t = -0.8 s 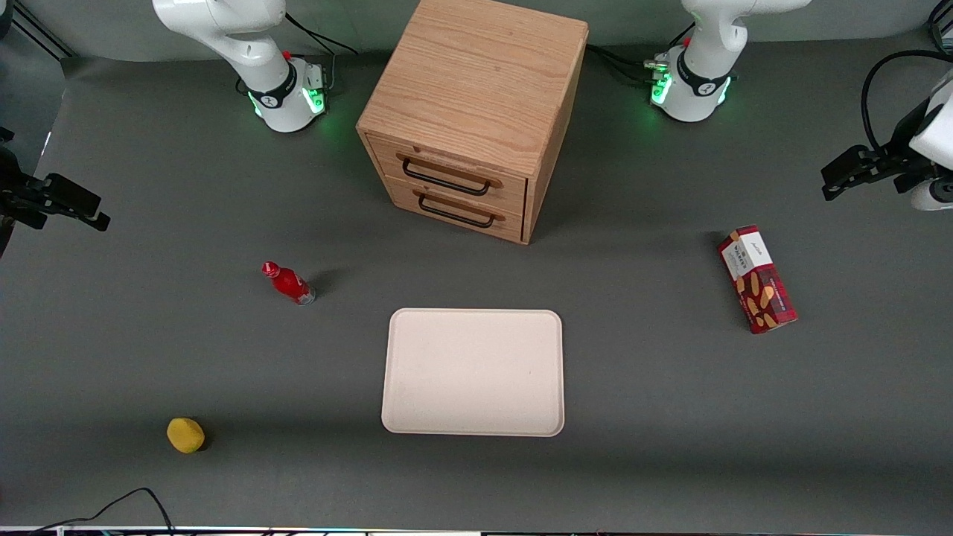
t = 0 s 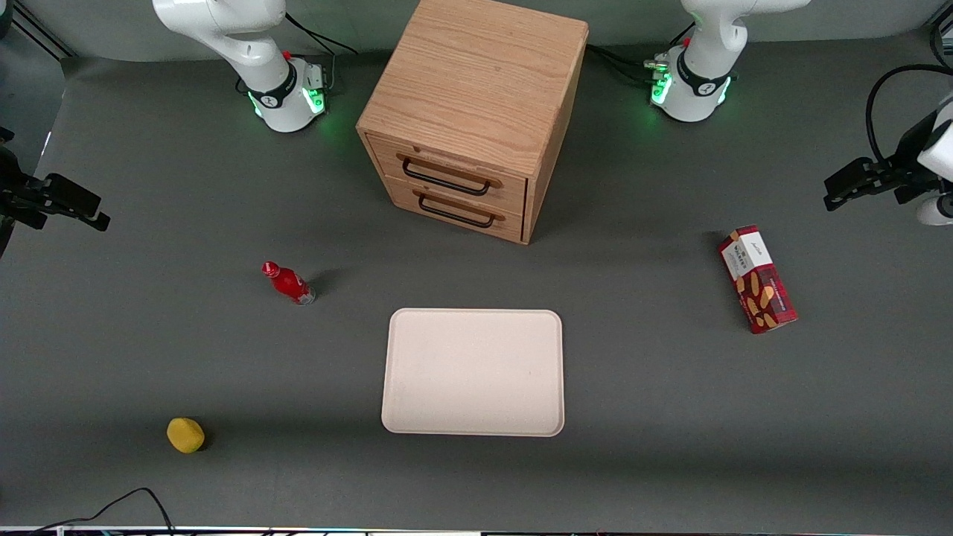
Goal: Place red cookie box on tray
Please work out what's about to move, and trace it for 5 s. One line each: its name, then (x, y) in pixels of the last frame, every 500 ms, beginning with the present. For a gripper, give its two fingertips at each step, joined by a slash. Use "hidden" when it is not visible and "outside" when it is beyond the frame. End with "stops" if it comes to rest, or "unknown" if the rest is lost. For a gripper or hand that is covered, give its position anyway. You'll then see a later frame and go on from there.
red cookie box: (758, 278) (758, 278) (758, 278) (758, 278) (758, 278) (758, 278) (757, 279) (766, 263) (790, 224) (804, 188) (688, 211)
gripper: (831, 205)/(896, 198) (847, 233)/(906, 226) (806, 253)/(856, 246) (782, 267)/(826, 257) (761, 281)/(801, 271) (748, 291)/(786, 282) (747, 290)/(778, 283) (753, 285)/(768, 281) (782, 244)/(800, 240) (796, 203)/(817, 197) (683, 222)/(701, 211)

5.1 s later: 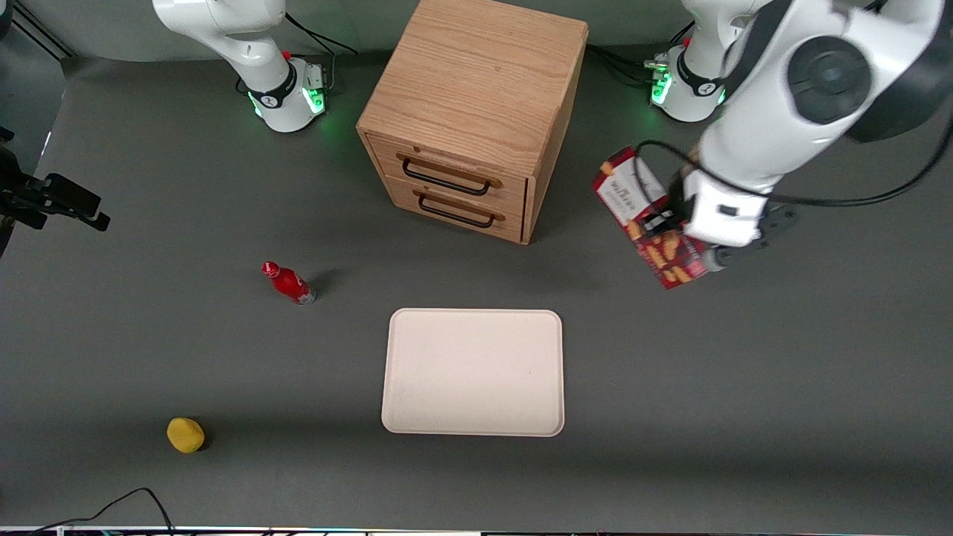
red cookie box: (655, 217) (597, 252) (536, 292) (515, 322) (527, 353) (538, 366) (534, 362) stops
gripper: (648, 234)/(666, 223) (590, 264)/(609, 255) (529, 302)/(548, 296) (509, 323)/(528, 321) (522, 357)/(540, 357) (533, 371)/(550, 370) (526, 367)/(544, 364) (514, 363)/(549, 358) (532, 358)/(577, 350) (594, 312)/(646, 310) (715, 259)/(776, 256)

